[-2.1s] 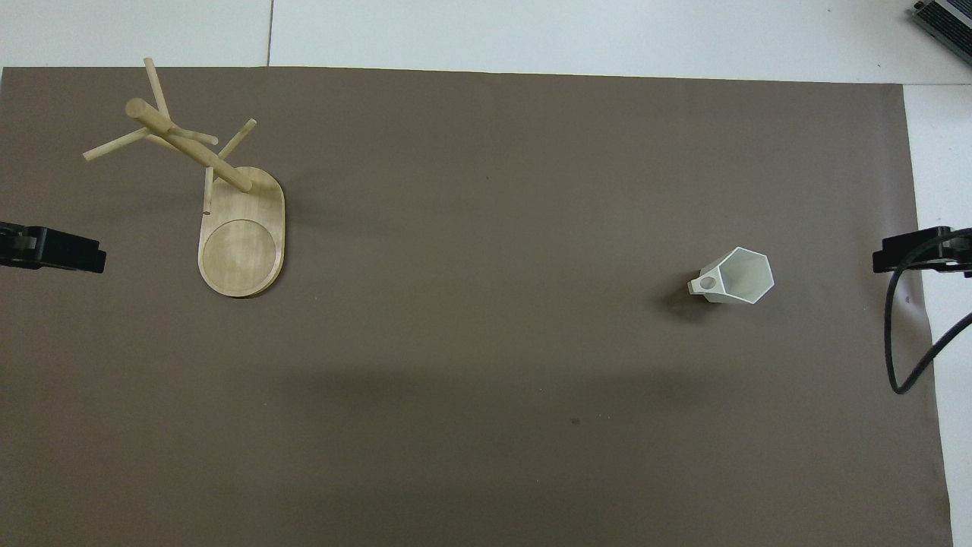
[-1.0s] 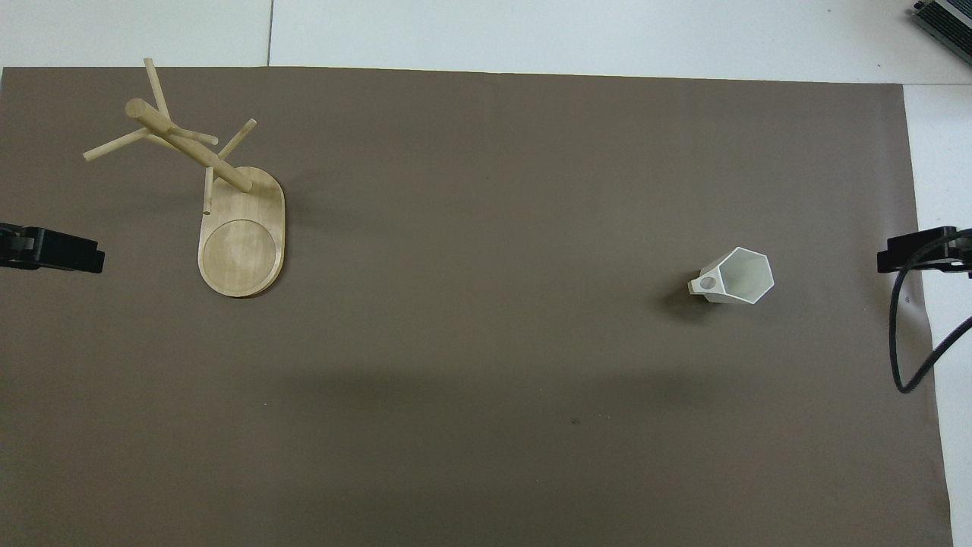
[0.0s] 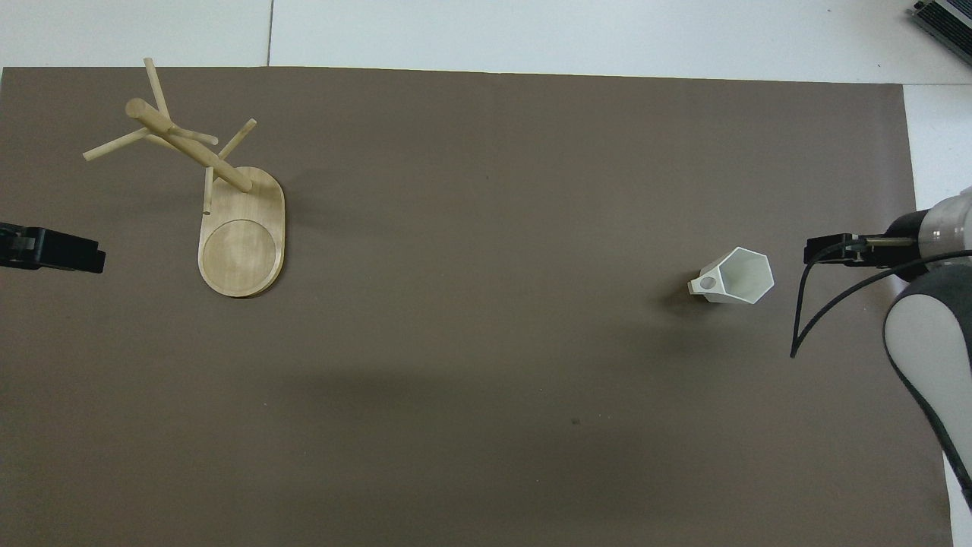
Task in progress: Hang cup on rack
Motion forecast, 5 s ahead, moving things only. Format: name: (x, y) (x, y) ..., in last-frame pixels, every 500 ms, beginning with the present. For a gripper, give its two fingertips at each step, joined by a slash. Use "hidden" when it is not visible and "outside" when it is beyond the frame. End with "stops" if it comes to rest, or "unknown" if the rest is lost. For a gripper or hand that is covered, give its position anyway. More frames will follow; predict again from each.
white faceted cup: (734, 278) (734, 278) (734, 278) (734, 278) (736, 276) (736, 271) (727, 262) (604, 252) (452, 271) (370, 281) (295, 324)
robot's left gripper: (91, 261)/outside (89, 261)/outside (88, 261)/outside (88, 261)/outside (88, 261)/outside (84, 260)/outside (74, 257)/outside (118, 251)/(37, 232) (180, 262)/(116, 228) (199, 273)/(149, 217) (207, 305)/(181, 229)
robot's right gripper: (875, 259)/(807, 255) (822, 254)/(763, 251) (802, 264)/(745, 265) (792, 274)/(743, 275) (768, 276)/(759, 276) (762, 277)/(759, 277) (736, 250)/(733, 250) (635, 242)/(632, 243) (496, 271)/(493, 271) (376, 290)/(373, 291) (318, 337)/(315, 338)

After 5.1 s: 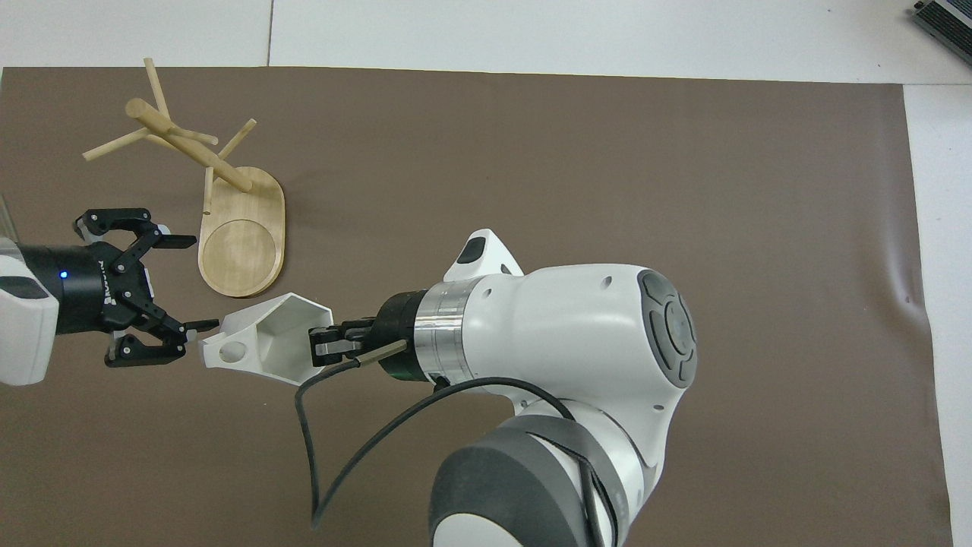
white faceted cup: (273, 339) (278, 327) (286, 307) (288, 297) (290, 295) (293, 295) (296, 293) (301, 290) (304, 289) (303, 288) (297, 282)
robot's left gripper: (209, 319)/(187, 242) (209, 362)/(195, 284) (237, 365)/(223, 286) (276, 343)/(255, 264) (282, 337)/(260, 258) (285, 326)/(266, 262) (285, 326)/(268, 264) (293, 327)/(277, 270) (293, 327)/(277, 270) (290, 326)/(274, 269) (282, 317)/(261, 263)
robot's right gripper: (316, 338)/(313, 339) (321, 332)/(318, 333) (332, 299)/(329, 300) (332, 298)/(329, 299) (333, 297)/(330, 297) (335, 296)/(332, 297) (336, 296)/(333, 296) (342, 298)/(321, 300) (364, 297)/(306, 303) (388, 283)/(318, 287) (517, 247)/(457, 245)

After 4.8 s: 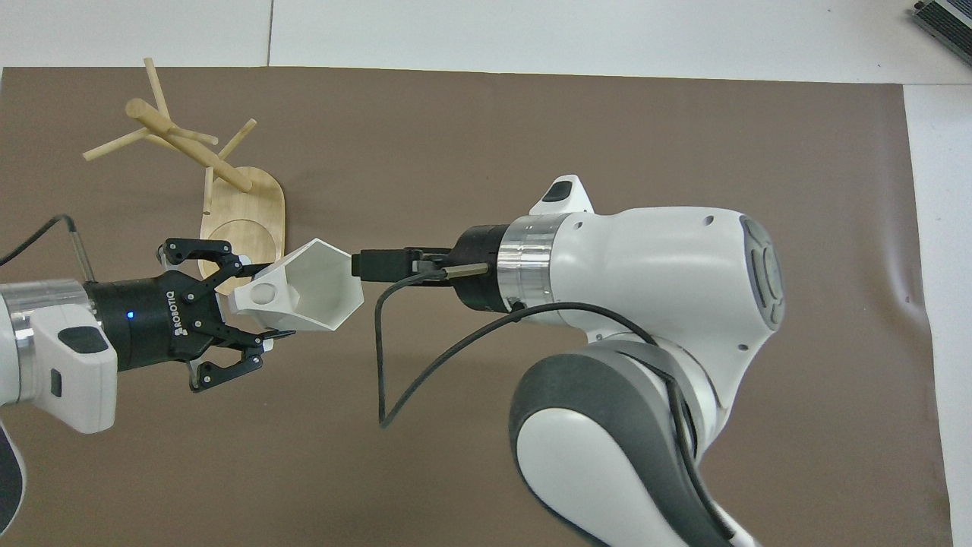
white faceted cup: (301, 287) (290, 272) (267, 240) (273, 212) (271, 193) (258, 162) (244, 150) (230, 146) (222, 149) stops
robot's left gripper: (285, 323)/(267, 268) (271, 303)/(242, 255) (270, 285)/(234, 250) (279, 254)/(243, 226) (276, 219)/(237, 196) (265, 199)/(224, 181) (258, 185)/(216, 177) (257, 181)/(217, 183) (255, 182)/(219, 195) (252, 176)/(220, 194) (260, 177)/(215, 203)
robot's right gripper: (466, 256)/(403, 252) (634, 237)/(575, 240) (811, 233)/(744, 232) (901, 237)/(833, 231) (950, 238)/(875, 233) outside/(905, 235) outside/(903, 235) outside/(914, 238) outside/(916, 237) outside/(928, 238) outside/(928, 238)

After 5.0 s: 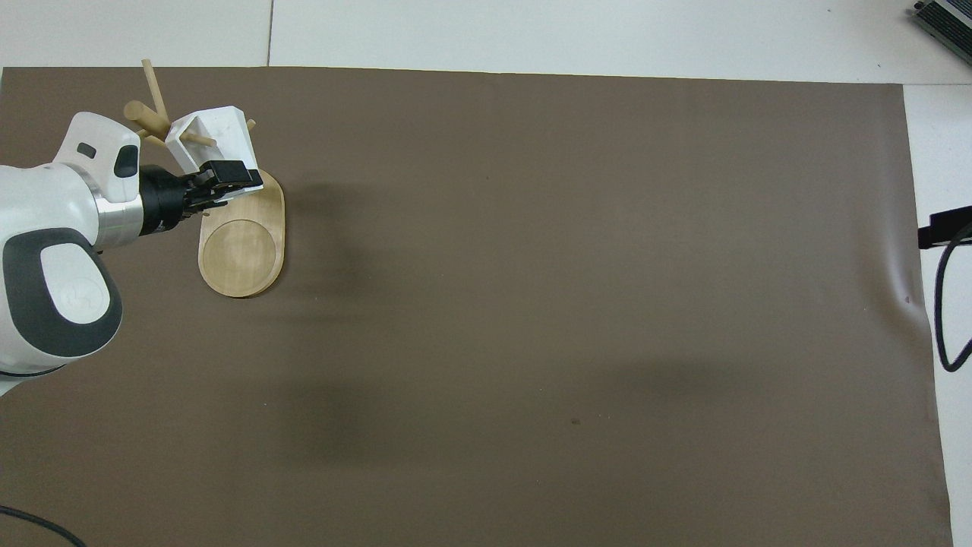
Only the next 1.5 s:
robot's left gripper: (260, 177)/(215, 203) (251, 192)/(199, 212) (197, 244)/(125, 249) (135, 262)/(45, 258)

